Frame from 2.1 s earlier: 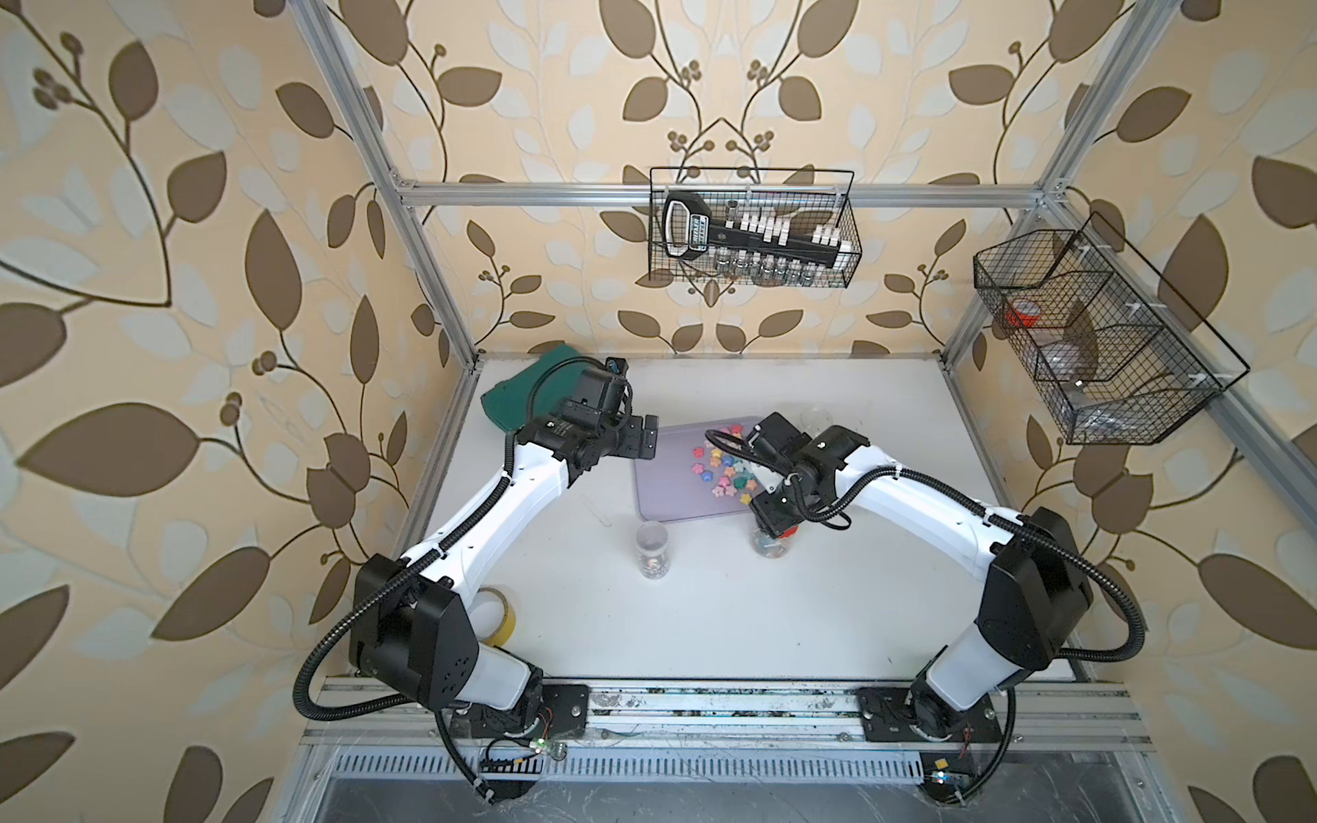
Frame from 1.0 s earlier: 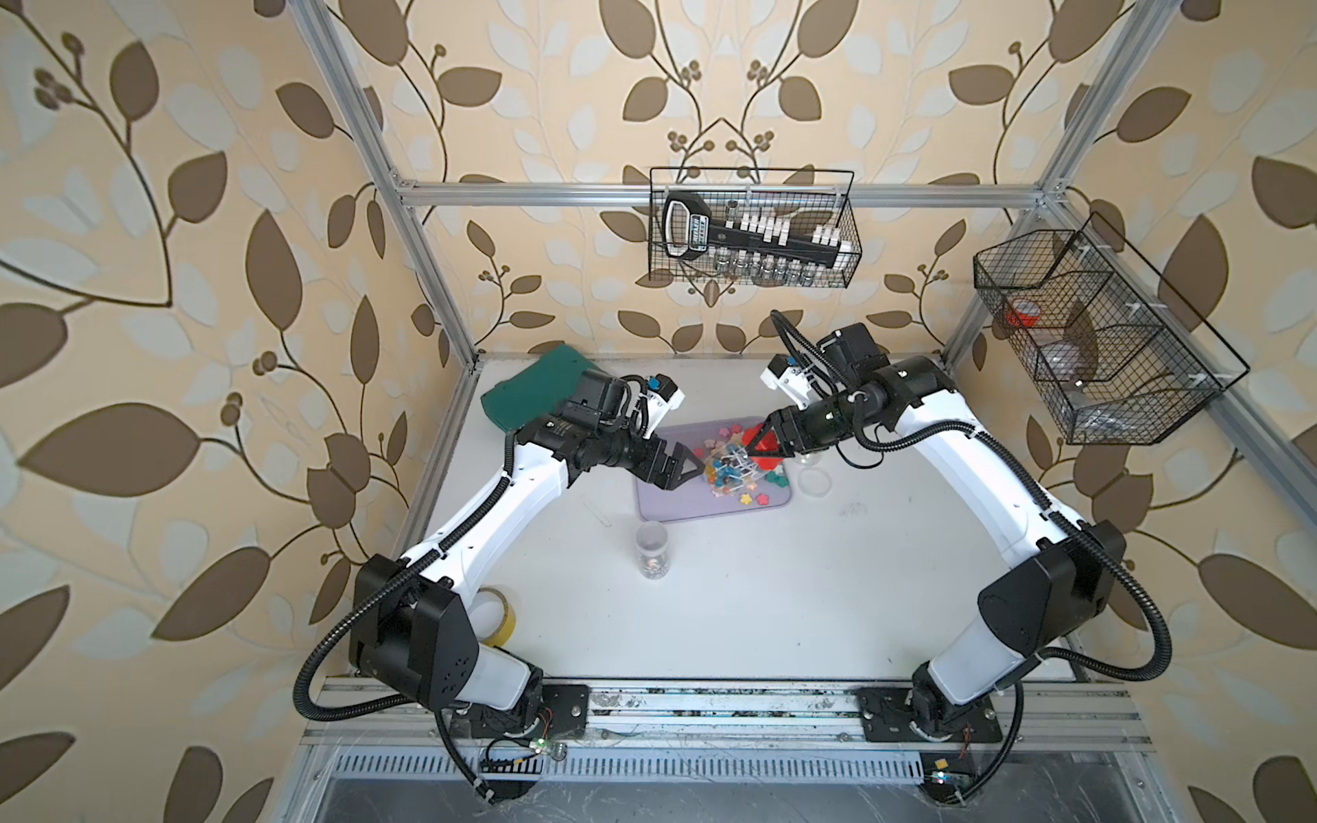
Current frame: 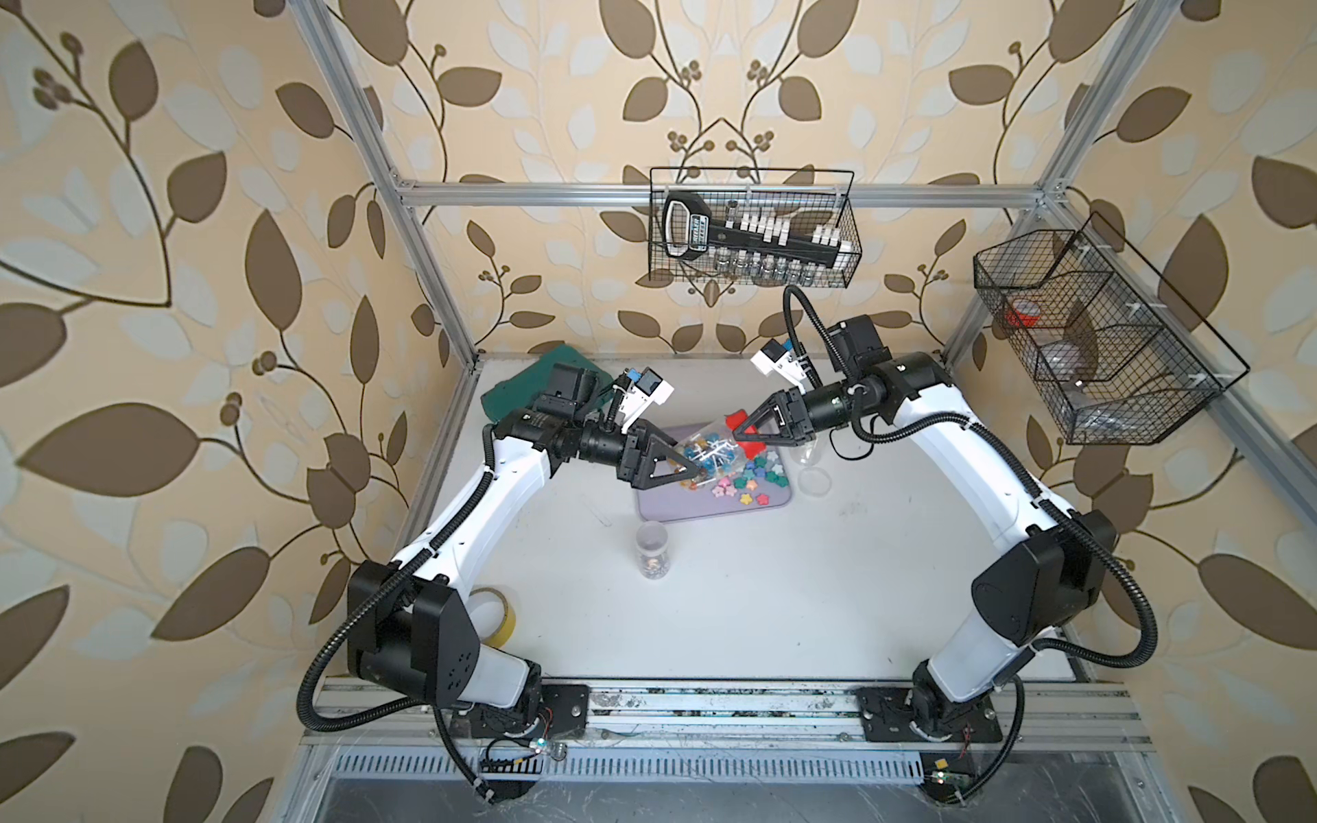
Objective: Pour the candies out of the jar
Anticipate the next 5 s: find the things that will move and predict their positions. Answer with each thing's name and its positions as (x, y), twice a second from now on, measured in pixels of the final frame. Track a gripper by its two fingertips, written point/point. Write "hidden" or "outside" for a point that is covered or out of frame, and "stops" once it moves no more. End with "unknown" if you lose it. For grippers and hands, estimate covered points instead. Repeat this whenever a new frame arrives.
robot's left gripper: (687, 453)/(698, 472) (690, 453)/(697, 470) (690, 455)/(696, 468) (687, 454)/(697, 467) (671, 444)/(690, 459) (669, 441)/(688, 458) (669, 443)/(688, 459) (672, 440)/(690, 456) (675, 442)/(693, 456) (693, 433)/(703, 442) (703, 440)/(710, 451)
robot's right gripper: (735, 433)/(742, 438) (734, 428)/(738, 434) (733, 428)/(736, 434) (737, 421)/(743, 429) (757, 401)/(763, 416) (735, 407)/(739, 425) (728, 399)/(730, 414) (722, 406)/(725, 421) (726, 412)/(728, 424) (743, 416)/(744, 420) (736, 418)/(735, 419)

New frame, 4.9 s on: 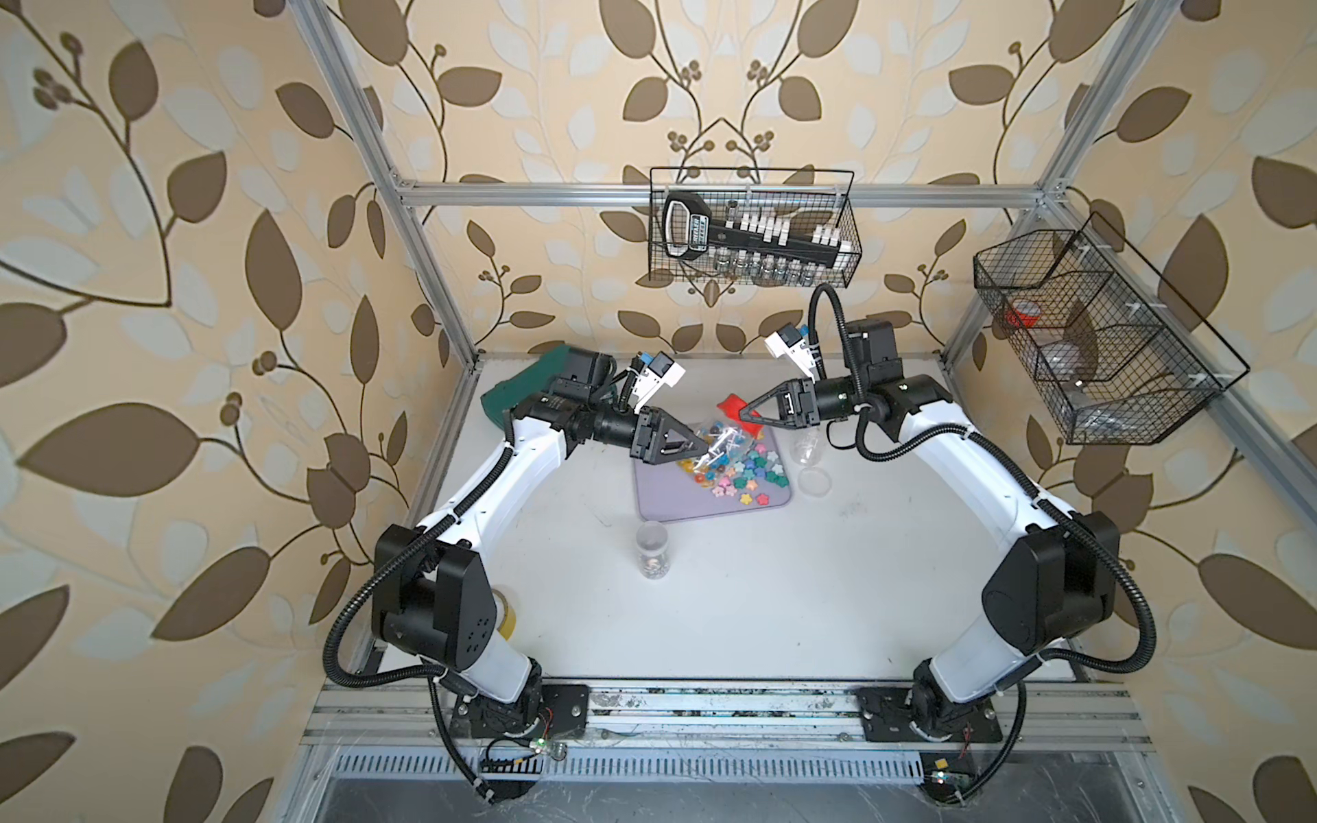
robot's left gripper: (701, 441)/(708, 449) (704, 449)/(711, 460) (712, 471)/(723, 481) (713, 469)/(723, 478) (711, 454)/(725, 467) (709, 448)/(725, 465) (709, 445)/(726, 460) (711, 441)/(726, 453) (708, 443)/(723, 455) (701, 445)/(718, 460) (676, 431)/(700, 457)
robot's right gripper: (740, 414)/(740, 414) (738, 417)/(738, 419) (739, 417)/(741, 420) (741, 414)/(744, 417) (743, 410)/(747, 415) (747, 406)/(751, 415) (748, 396)/(752, 406) (748, 397)/(751, 408) (747, 400)/(750, 410) (757, 390)/(759, 408) (770, 379)/(776, 393)

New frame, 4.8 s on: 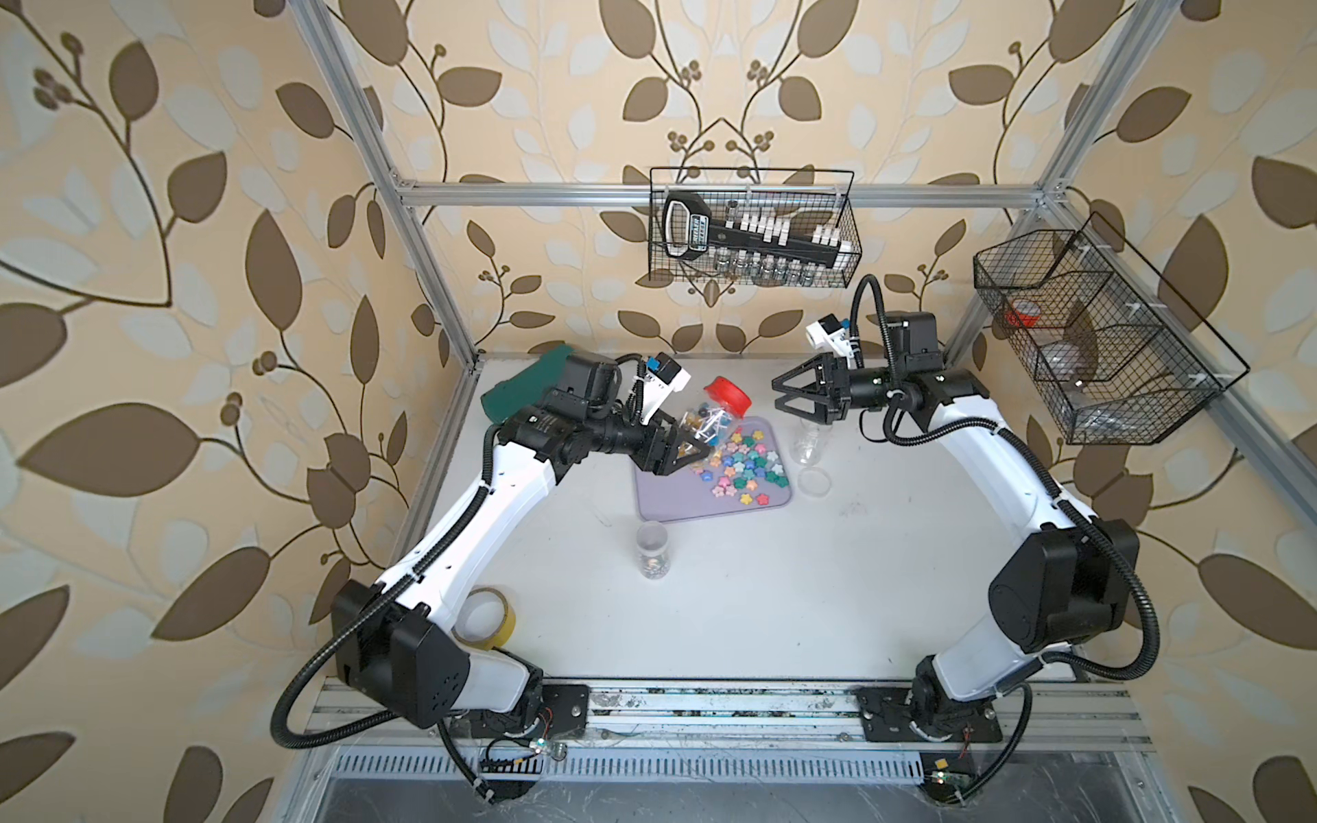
clear candy jar with red lid: (710, 420) (701, 444) (700, 453) stops
robot's left gripper: (685, 431)/(707, 451) (673, 455)/(693, 485) (674, 454)/(692, 487) (676, 455)/(693, 489) (677, 455)/(695, 488) (683, 454)/(701, 484) (691, 456)/(706, 481) stops
robot's right gripper: (773, 383)/(776, 403) (746, 399)/(754, 408) (723, 428)/(736, 434) stops

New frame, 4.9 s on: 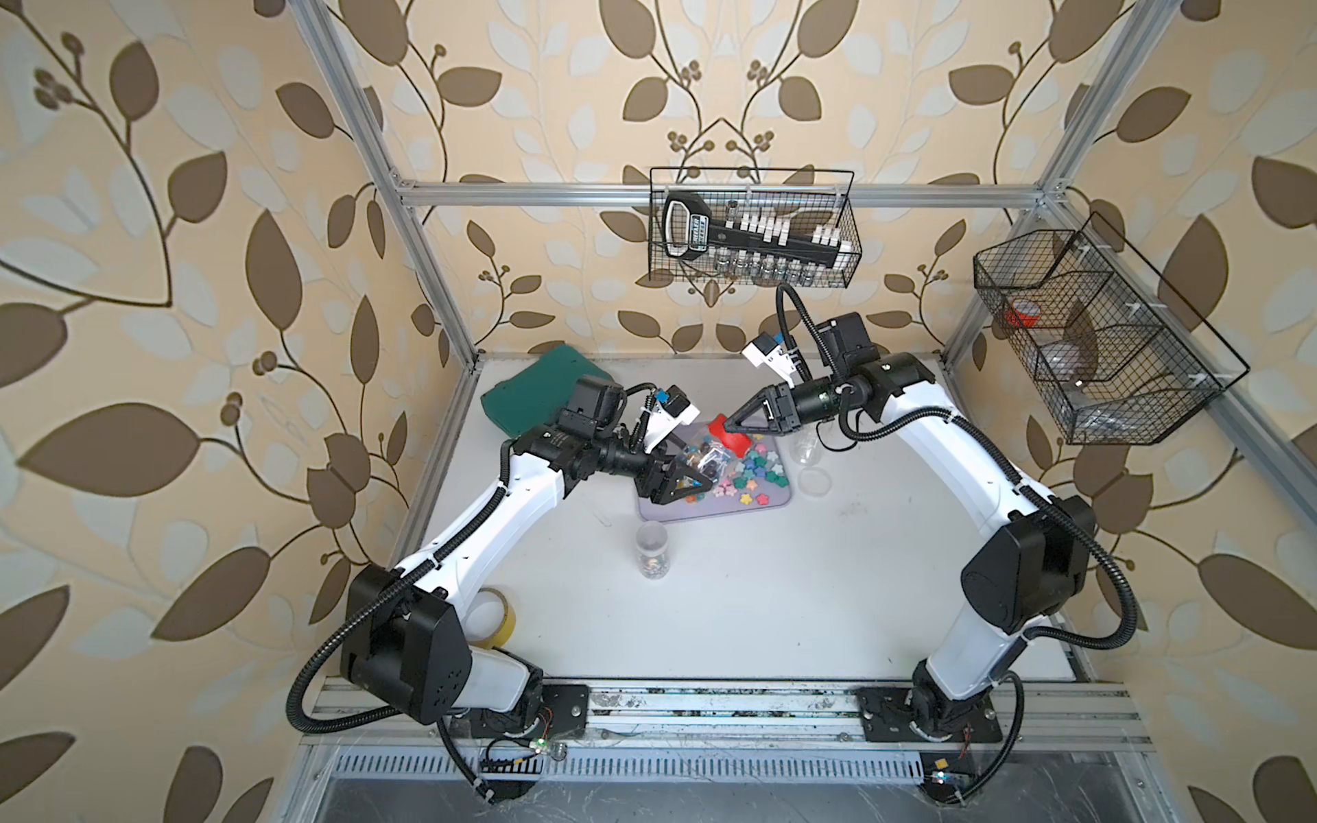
robot's right gripper: (726, 425)/(733, 427) (725, 416)/(734, 420) (724, 424)/(738, 436) (719, 433)/(734, 445) (721, 438)/(733, 448) (722, 439)/(732, 447) (727, 442)/(735, 445) (736, 448)/(739, 442) (743, 453)/(742, 440) (743, 419)/(753, 410) (740, 399)/(756, 405)

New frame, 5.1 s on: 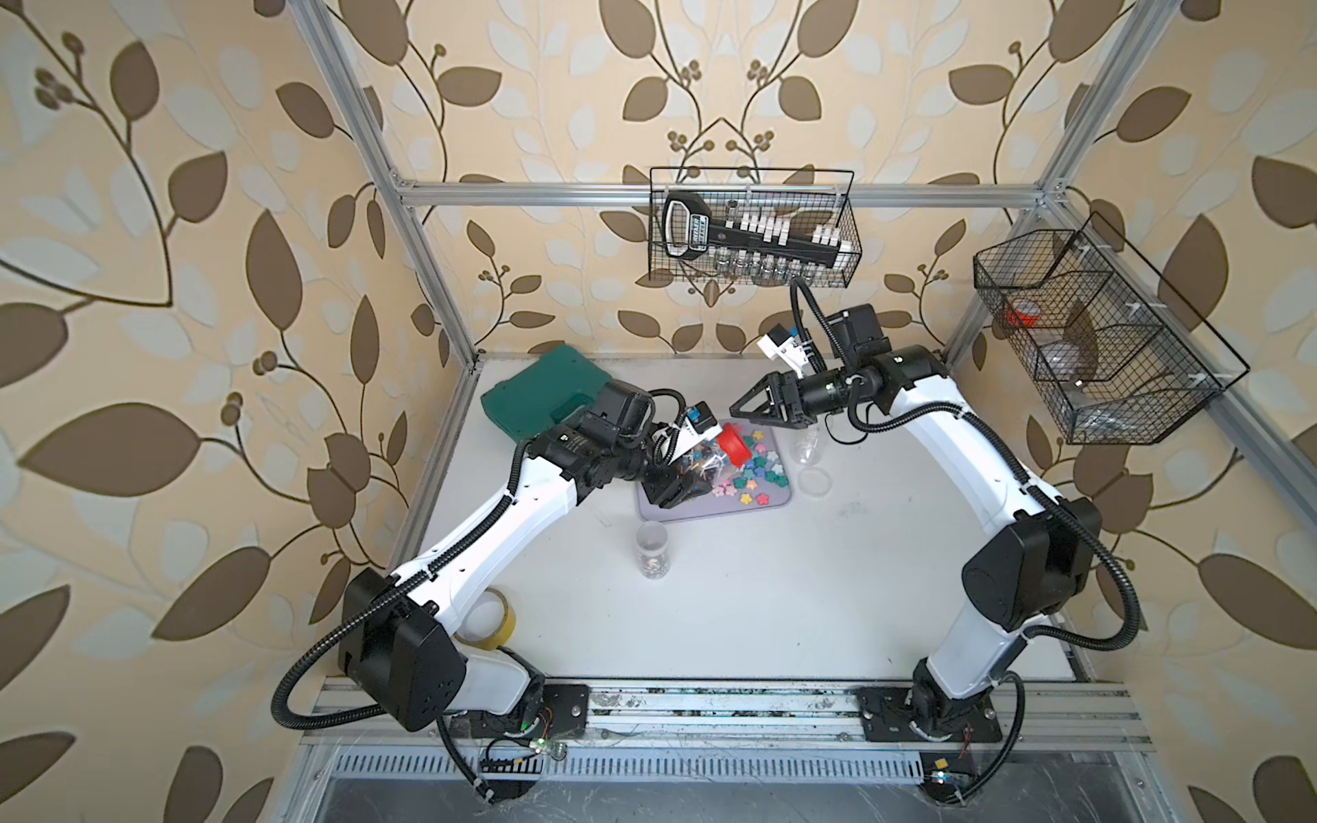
robot's right gripper: (732, 411)/(749, 419) (722, 432)/(739, 439) (721, 435)/(737, 441) (722, 436)/(736, 440) (723, 436)/(735, 438) (730, 439)/(735, 432) (740, 439)/(737, 423) (732, 428)/(734, 413) (749, 386)/(764, 390) (724, 418)/(742, 428) (712, 431)/(731, 439)

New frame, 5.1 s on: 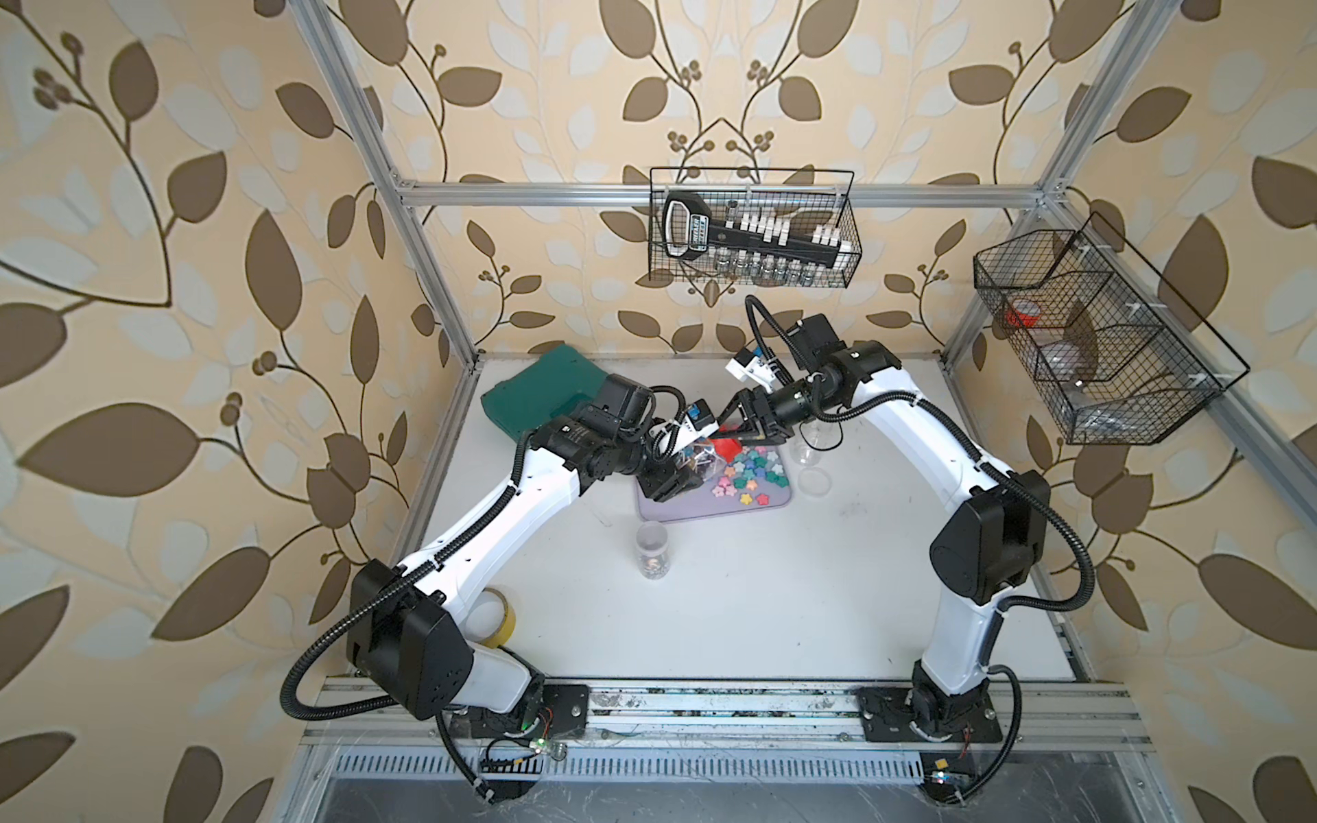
robot's right gripper: (711, 433)/(730, 441) (713, 435)/(727, 441) (724, 437)/(733, 436) (734, 446)/(732, 432) (737, 447)/(735, 427) (756, 414)/(761, 398) (753, 399)/(768, 409) (726, 421)/(742, 429) (716, 432)/(733, 440) stops

